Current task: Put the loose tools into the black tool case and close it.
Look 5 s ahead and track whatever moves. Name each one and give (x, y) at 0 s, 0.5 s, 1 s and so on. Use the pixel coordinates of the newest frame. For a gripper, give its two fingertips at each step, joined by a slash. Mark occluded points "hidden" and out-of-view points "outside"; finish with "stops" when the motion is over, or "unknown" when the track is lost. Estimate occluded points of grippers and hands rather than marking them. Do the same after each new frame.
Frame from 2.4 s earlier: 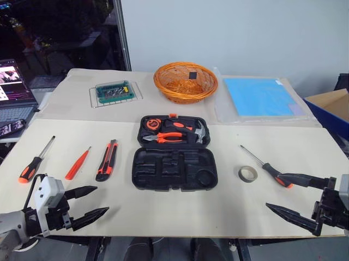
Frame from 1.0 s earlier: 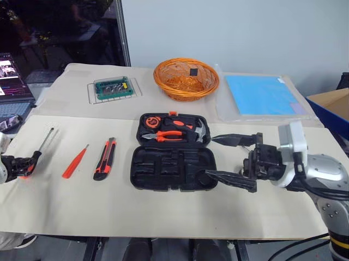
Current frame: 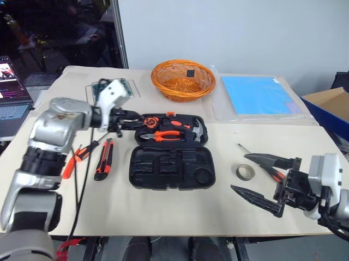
black and orange screwdriver: (93, 146) (97, 144) (103, 143) (100, 143) (97, 142) (111, 141) (151, 138) (170, 142) (165, 151) stops
black and orange screwdriver: (268, 168) (272, 170) (274, 171) (272, 170) (272, 170) (273, 170) (273, 170) (272, 170) (273, 171) (274, 171) (270, 170)
red tester screwdriver: (71, 163) (77, 160) (80, 158) (77, 159) (76, 159) (77, 159) (77, 159) hidden hidden hidden (78, 162)
orange and black utility knife: (104, 160) (109, 157) (113, 156) (110, 158) (110, 158) (110, 157) (110, 157) (110, 158) (112, 157) (112, 157) (110, 159)
roll of tape: (245, 172) (250, 175) (252, 176) (249, 174) (249, 175) (250, 175) (250, 175) (250, 175) (251, 175) (252, 176) (248, 175)
black tool case: (172, 152) (176, 152) (179, 152) (176, 152) (176, 152) (177, 152) (177, 152) (176, 152) (178, 152) (176, 151) (174, 151)
left gripper: (141, 116)/(145, 126) (94, 137)/(106, 147) (108, 131)/(114, 138) (106, 129)/(115, 137) (88, 137)/(101, 147) (102, 142)/(110, 150) (141, 135)/(145, 145) (157, 138)/(161, 147) (157, 147)/(158, 154) (165, 131)/(166, 135) (164, 148)/(166, 151)
right gripper: (244, 156)/(230, 186) (235, 149)/(222, 181) (233, 148)/(221, 179) (235, 147)/(221, 178) (234, 150)/(221, 180) (236, 156)/(223, 186) (244, 156)/(231, 186) (252, 157)/(236, 185) stops

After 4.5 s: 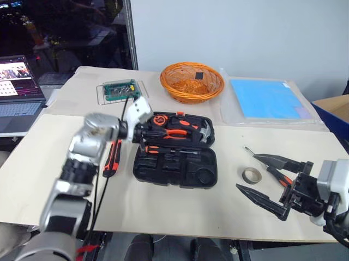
black and orange screwdriver: (168, 151) (165, 152) (165, 151) (166, 151) (164, 150) (165, 150) (163, 150) (161, 150) (160, 151) (156, 152) (160, 151)
black and orange screwdriver: (274, 171) (270, 170) (269, 170) (271, 169) (255, 154) (195, 155) (184, 157) (182, 158) (180, 159) (176, 159) (179, 160)
orange and black utility knife: (112, 157) (110, 159) (109, 160) (110, 159) (108, 160) (109, 158) (107, 159) (106, 159) (105, 160) (103, 162) (106, 160)
black tool case: (176, 151) (174, 151) (173, 151) (174, 151) (172, 150) (175, 149) (172, 149) (170, 150) (169, 151) (165, 152) (169, 152)
left gripper: (166, 129)/(167, 134) (164, 150)/(166, 152) (180, 145)/(185, 165) (191, 144)/(196, 173) (172, 141)/(179, 165) (129, 156)/(139, 178) (120, 161)/(130, 184) (123, 158)/(135, 181) (121, 153)/(134, 173) (111, 148)/(127, 163) (88, 157)/(100, 164)
right gripper: (252, 156)/(236, 185) (254, 157)/(236, 184) (275, 163)/(258, 180) (285, 171)/(273, 178) (267, 158)/(260, 164) (207, 153)/(204, 160) (196, 154)/(193, 161) (191, 151)/(190, 163) (187, 157)/(186, 165) (182, 163)/(181, 166) (189, 152)/(186, 169)

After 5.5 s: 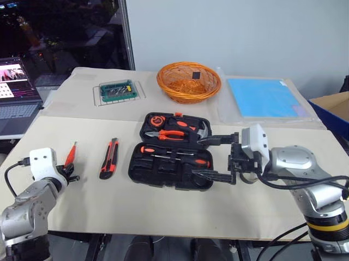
red tester screwdriver: (70, 157) (131, 151) (158, 158) (159, 160) (157, 160) (155, 160) (153, 163) (155, 162) stops
orange and black utility knife: (110, 159) (110, 158) (109, 158) (108, 158) (109, 158) (109, 158) (108, 162) (110, 160) (112, 158) (150, 162) (156, 172)
left gripper: (64, 166)/(73, 166) (119, 153)/(122, 159) (146, 154)/(148, 161) (151, 153)/(153, 159) (153, 151)/(155, 155) (154, 151)/(155, 154) (153, 160)/(154, 163) (116, 157)/(129, 155) (107, 163)/(119, 162) (141, 159)/(147, 172) (145, 165)/(145, 179)
right gripper: (197, 141)/(191, 171) (215, 150)/(208, 181) (235, 160)/(223, 192) (237, 161)/(225, 194) (235, 160)/(223, 192) (234, 159)/(222, 191) (231, 158)/(220, 191) (224, 155)/(215, 187) (222, 153)/(214, 186) (233, 158)/(223, 190) (239, 162)/(227, 195)

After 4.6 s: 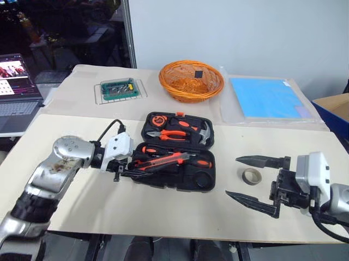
orange and black utility knife: (160, 163) (155, 174) (162, 175) (161, 177) (162, 177) (162, 178) (160, 178) (160, 178) (158, 178) (158, 178) (162, 178)
roll of tape: (252, 176) (252, 176) (251, 176) (249, 174) (250, 175) (249, 176) (248, 175) (249, 175) (233, 158) (206, 165) (204, 178)
left gripper: (149, 157)/(154, 174) (143, 167)/(143, 181) (156, 165)/(152, 180) (158, 150)/(158, 166) (157, 165)/(159, 168) (155, 167)/(157, 173) (164, 155)/(166, 175) (171, 158)/(174, 188) (163, 163)/(168, 193) (151, 165)/(158, 194) (141, 162)/(151, 190)
right gripper: (236, 159)/(225, 191) (239, 163)/(228, 196) (238, 164)/(226, 197) (238, 162)/(225, 195) (237, 162)/(225, 194) (243, 163)/(231, 194) (254, 168)/(239, 189) (255, 173)/(245, 182) (232, 160)/(228, 165) (206, 166)/(202, 173) (204, 178)/(201, 188)

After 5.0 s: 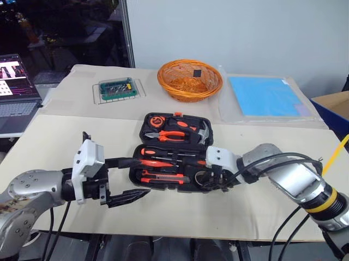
red tester screwdriver: (156, 163) (155, 163) (154, 164) (158, 159) (161, 158) hidden hidden hidden hidden hidden hidden
orange and black utility knife: (162, 178) (161, 177) (159, 178) (164, 172) (166, 172) hidden hidden hidden hidden hidden hidden
black tool case: (174, 153) (173, 153) (172, 152) (175, 145) (181, 141) (182, 151) (179, 164) (174, 165) (167, 141) (168, 137) (169, 137)
left gripper: (141, 162)/(151, 190) (141, 134)/(151, 146) (149, 125)/(151, 128) (145, 119)/(146, 123) (148, 114)/(149, 118) (143, 129)/(143, 141) (136, 151)/(134, 175) (136, 163)/(135, 193) (145, 156)/(150, 183) (153, 151)/(161, 172) (153, 151)/(161, 171)
right gripper: (204, 178)/(201, 188) (201, 144)/(198, 152) (206, 130)/(204, 134) (210, 123)/(209, 127) (223, 125)/(222, 128) (221, 154)/(220, 157) (208, 192)/(207, 195) (199, 195)/(197, 198) (200, 147)/(196, 151) (201, 147)/(189, 156) (190, 151)/(178, 156)

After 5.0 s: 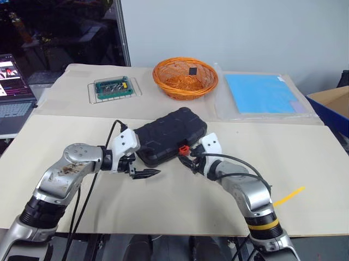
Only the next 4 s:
black tool case: (169, 137) (170, 137) (166, 136) (166, 136) (165, 136) (164, 135) (164, 136) (162, 139) (161, 140)
right gripper: (190, 151)/(178, 156) (189, 152)/(180, 154) (185, 152)/(176, 153) (188, 150)/(183, 153) (183, 144)/(180, 146) (181, 138)/(178, 139) (178, 138)/(176, 140) (175, 141)/(172, 143) (173, 142)/(171, 144)

